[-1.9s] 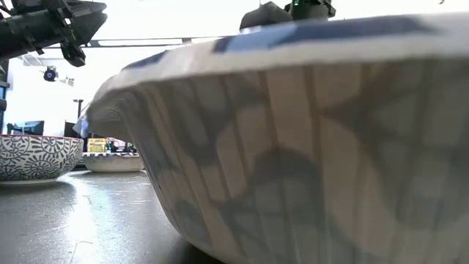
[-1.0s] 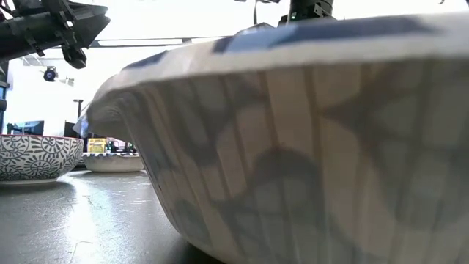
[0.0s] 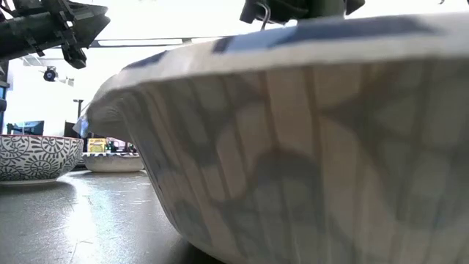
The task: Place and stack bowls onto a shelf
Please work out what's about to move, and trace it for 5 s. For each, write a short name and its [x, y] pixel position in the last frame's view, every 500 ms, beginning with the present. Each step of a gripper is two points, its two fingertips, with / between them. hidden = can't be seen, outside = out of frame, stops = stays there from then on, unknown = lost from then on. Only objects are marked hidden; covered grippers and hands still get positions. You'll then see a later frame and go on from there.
right gripper: [289, 136]/[333, 136] [294, 140]/[319, 140] [289, 133]/[300, 133] [257, 81]/[266, 81] [258, 30]/[265, 27] [281, 51]/[288, 50] [295, 70]/[302, 70] [303, 78]/[311, 78] [310, 81]/[319, 81] [306, 79]/[325, 79] [297, 61]/[317, 64]

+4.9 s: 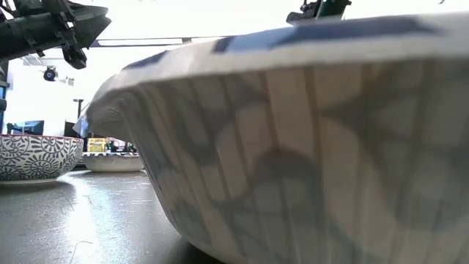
black-and-white patterned ceramic bowl: [34, 158] [34, 158] [34, 158] [34, 158] [34, 158] [34, 158] [34, 158] [34, 158] [27, 157] [48, 121] [138, 55]
left gripper: [111, 21]/[108, 9] [111, 21]/[108, 9] [109, 18]/[107, 6] [125, 48]/[125, 38] [113, 70]/[107, 60] [93, 90]/[80, 79] [66, 111]/[49, 101] [13, 139]/[1, 137] [8, 158]/[9, 150] [41, 119]/[53, 108] [128, 48]/[132, 43]
right gripper: [298, 66]/[320, 69] [293, 40]/[309, 43] [287, 15]/[294, 21] [291, 8]/[296, 15] [299, 12]/[304, 17] [307, 17]/[314, 21] [314, 22]/[322, 25] [320, 25]/[327, 26] [320, 25]/[327, 26] [320, 24]/[327, 25] outside

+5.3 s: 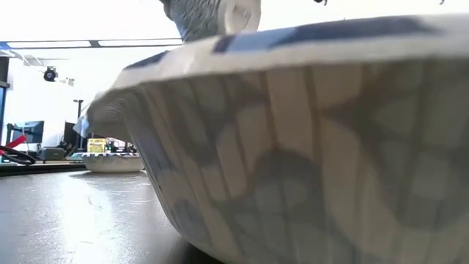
black-and-white patterned ceramic bowl: [213, 12] [244, 6] [247, 2] [253, 1] [262, 0] [262, 1] [256, 2] [250, 4] [249, 5] [249, 6] [252, 7]

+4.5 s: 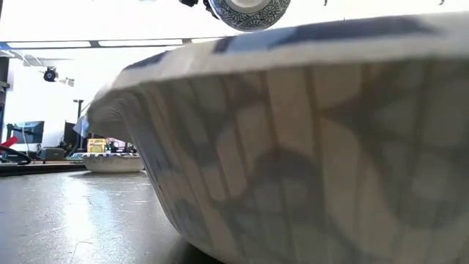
black-and-white patterned ceramic bowl: [249, 6] [252, 7] [256, 8] [259, 9] [263, 9] [267, 9] [286, 26] hidden hidden hidden hidden
left gripper: outside outside [223, 14]/[227, 10] [218, 17]/[226, 16] [211, 23]/[224, 27] [204, 29]/[222, 37] [205, 34]/[220, 38] [203, 40]/[215, 43] [203, 40]/[215, 44] [202, 43]/[213, 48] [178, 71]/[191, 74]
right gripper: outside outside outside outside outside outside [282, 21]/[289, 20] [294, 48]/[300, 48] [290, 50]/[302, 50] [287, 40]/[303, 42] [286, 24]/[297, 28]

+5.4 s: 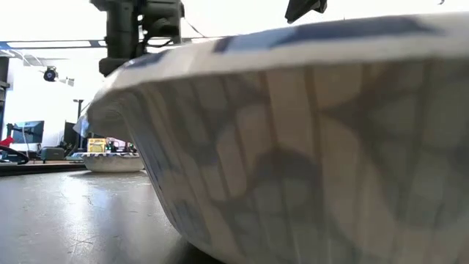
white paper bowl with blue rim: [114, 162] [114, 162] [114, 162] [114, 162] [114, 162] [114, 162] [114, 162] [115, 162] [126, 161] [136, 140] hidden
left gripper: [136, 117]/[156, 115] [103, 134]/[126, 132] [103, 147]/[121, 139] [100, 147]/[129, 144] [92, 146]/[126, 145] [77, 149]/[98, 150] [67, 154]/[92, 153] [73, 168]/[102, 161] [92, 163]/[98, 157] [104, 131]/[110, 128] [127, 98]/[133, 95]
right gripper: [285, 17]/[289, 23] [289, 17]/[293, 22] [291, 18]/[295, 23] [292, 17]/[296, 22] [298, 18]/[301, 23] [305, 21]/[309, 25] [308, 22]/[311, 26] [310, 24]/[314, 27] [312, 25]/[317, 28] [316, 24]/[320, 27] [317, 22]/[322, 25]

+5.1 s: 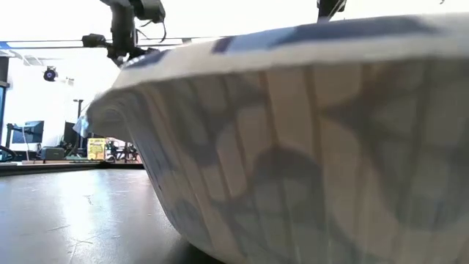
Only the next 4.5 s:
left gripper: [132, 91]/[138, 89] [171, 93]/[176, 90] [193, 93]/[198, 89] [194, 93]/[198, 89] [197, 90]/[202, 87] [185, 92]/[205, 82] [196, 59]/[207, 51] [196, 53]/[207, 48] [196, 48]/[206, 44] [192, 47]/[203, 43]
right gripper: [317, 22]/[322, 24] [322, 16]/[326, 18] [331, 9]/[335, 10] [333, 8]/[337, 10] [333, 8]/[337, 10] [350, 11]/[353, 12] [432, 48]/[451, 48] outside outside outside

